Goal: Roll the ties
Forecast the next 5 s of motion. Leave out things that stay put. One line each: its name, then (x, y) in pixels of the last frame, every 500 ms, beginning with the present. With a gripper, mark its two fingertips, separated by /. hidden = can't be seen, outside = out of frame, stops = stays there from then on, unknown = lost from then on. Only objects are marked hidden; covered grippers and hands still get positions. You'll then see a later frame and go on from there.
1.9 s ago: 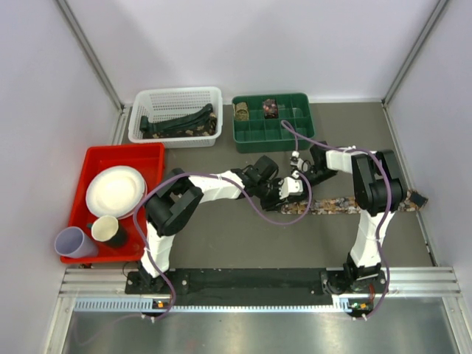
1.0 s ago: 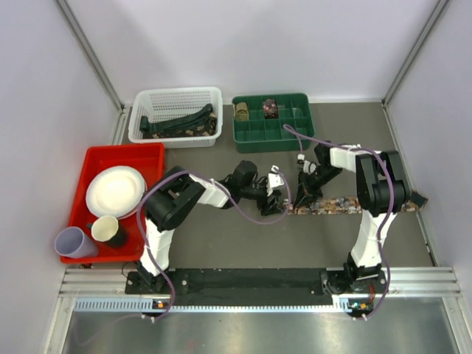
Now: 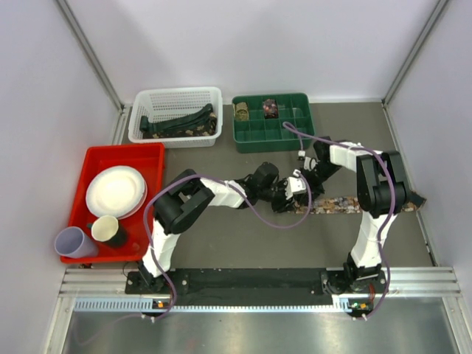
brown floral patterned tie: (358, 204) (350, 201) (350, 201) (350, 201) (350, 201) (351, 201) (351, 201) (345, 201) stops
robot's left gripper: (293, 201)/(294, 209) (284, 199)/(284, 207) (282, 199)/(283, 207) (282, 199)/(283, 207) (280, 196)/(282, 209) (285, 194)/(288, 208) (295, 200)/(296, 206) (285, 199)/(286, 206) (284, 199)/(285, 206) (282, 195)/(284, 208) (285, 194)/(287, 212)
robot's right gripper: (297, 204)/(298, 205) (291, 192)/(297, 195) (287, 199)/(287, 200) (285, 198)/(288, 200) (289, 201)/(289, 201) (296, 203)/(296, 203) (296, 202)/(296, 202) (289, 194)/(301, 199) (283, 197)/(287, 200) (286, 201)/(286, 201) (296, 205)/(296, 205)

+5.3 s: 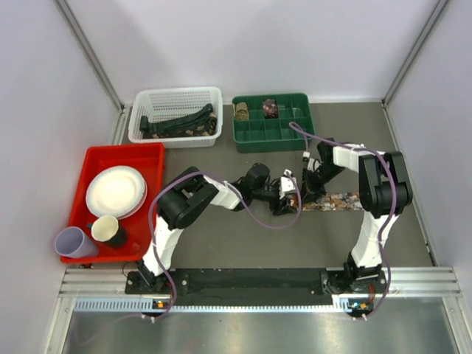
brown floral patterned tie: (347, 201) (347, 201) (343, 200) (336, 197) stops
robot's left gripper: (294, 197)/(296, 211) (294, 200)/(295, 208) (290, 197)/(291, 204) (283, 196)/(285, 204) (282, 196)/(283, 203) (281, 196)/(283, 203) (281, 187)/(284, 206) (290, 194)/(292, 203) (285, 195)/(286, 203) (284, 195)/(284, 203) (282, 190)/(284, 205)
robot's right gripper: (298, 205)/(298, 205) (299, 203)/(300, 204) (298, 202)/(298, 202) (291, 196)/(298, 199) (286, 190)/(294, 195) (287, 197)/(287, 197) (292, 198)/(292, 198) (294, 198)/(294, 198) (292, 192)/(298, 195) (283, 194)/(286, 195) (286, 195)/(286, 195)

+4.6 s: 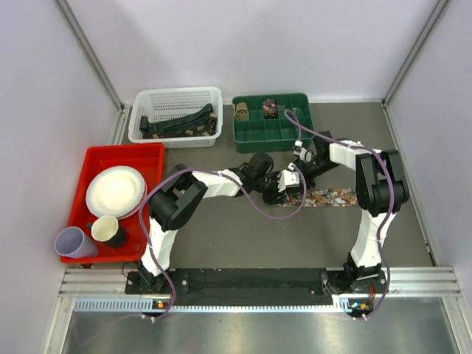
brown floral patterned tie: (334, 197) (334, 197) (335, 197) (336, 197) (338, 197) (330, 197) (324, 197) (324, 197) (323, 197) (314, 197) (311, 199)
robot's left gripper: (283, 195)/(284, 203) (281, 189)/(284, 206) (288, 190)/(290, 210) (295, 192)/(297, 206) (299, 194)/(300, 203) (283, 196)/(283, 204) (282, 196)/(282, 205) (280, 190)/(282, 210) (262, 184)/(272, 204) (270, 186)/(277, 207) (279, 193)/(282, 208)
robot's right gripper: (285, 194)/(285, 194) (287, 195)/(287, 195) (296, 197)/(296, 197) (302, 198)/(302, 198) (301, 198)/(301, 198) (289, 191)/(295, 192) (284, 195)/(288, 197) (290, 198)/(290, 198) (297, 199)/(297, 199) (287, 200)/(287, 200) (282, 202)/(282, 202)

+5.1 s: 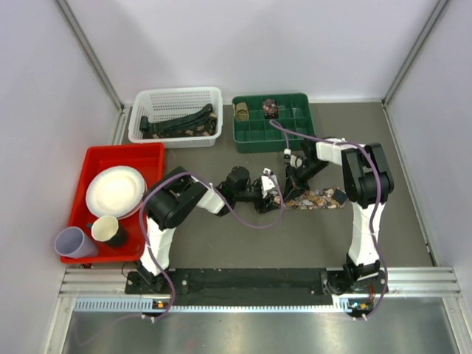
robot's left gripper: (279, 194)/(282, 206) (278, 196)/(280, 205) (277, 196)/(278, 205) (277, 196)/(278, 205) (276, 193)/(279, 210) (284, 191)/(287, 208) (290, 195)/(292, 204) (281, 196)/(282, 205) (282, 197)/(282, 206) (283, 193)/(285, 212) (293, 193)/(294, 209)
robot's right gripper: (282, 202)/(282, 202) (281, 201)/(286, 202) (279, 196)/(285, 199) (278, 196)/(279, 197) (283, 198)/(283, 198) (291, 200)/(291, 200) (291, 200)/(291, 200) (287, 195)/(295, 197) (284, 197)/(284, 197) (290, 202)/(290, 202) (295, 204)/(295, 204)

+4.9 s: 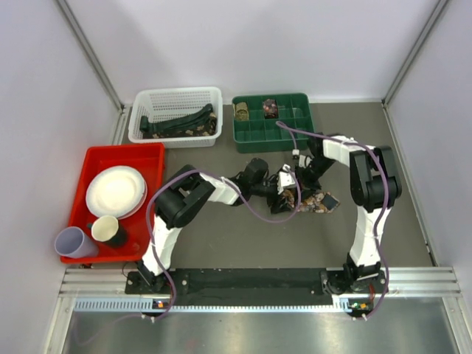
brown floral patterned tie: (310, 201) (312, 201) (305, 200) (305, 200) (305, 200) (303, 200) (301, 199) (300, 199) (292, 199) (287, 198) (286, 199)
robot's left gripper: (291, 191)/(293, 209) (292, 196)/(293, 207) (283, 196)/(284, 206) (283, 196)/(284, 206) (283, 194)/(284, 207) (285, 189)/(289, 209) (277, 189)/(282, 209) (276, 189)/(281, 209) (281, 194)/(282, 205) (273, 194)/(275, 207) (273, 195)/(274, 204)
robot's right gripper: (295, 204)/(295, 204) (294, 204)/(295, 204) (287, 195)/(293, 198) (281, 192)/(287, 195) (286, 195)/(286, 195) (290, 196)/(290, 196) (292, 197)/(292, 197) (290, 198)/(290, 198) (278, 198)/(278, 198) (274, 199)/(274, 199) (276, 196)/(282, 197)

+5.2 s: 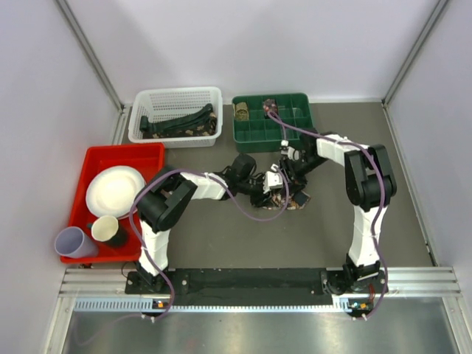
robot's left gripper: (274, 196)/(274, 205) (274, 196)/(274, 206) (275, 194)/(276, 211) (280, 196)/(281, 202) (277, 197)/(278, 204) (277, 197)/(278, 205) (277, 196)/(278, 206) (275, 194)/(278, 213) (282, 194)/(284, 206) stops
robot's right gripper: (275, 194)/(281, 196) (275, 196)/(275, 196) (280, 199)/(280, 199) (285, 200)/(285, 200) (290, 199)/(290, 199) (282, 192)/(290, 195) (280, 196)/(280, 196) (284, 198)/(284, 198) (289, 198)/(289, 198) (290, 197)/(293, 198) (283, 192)/(289, 195)

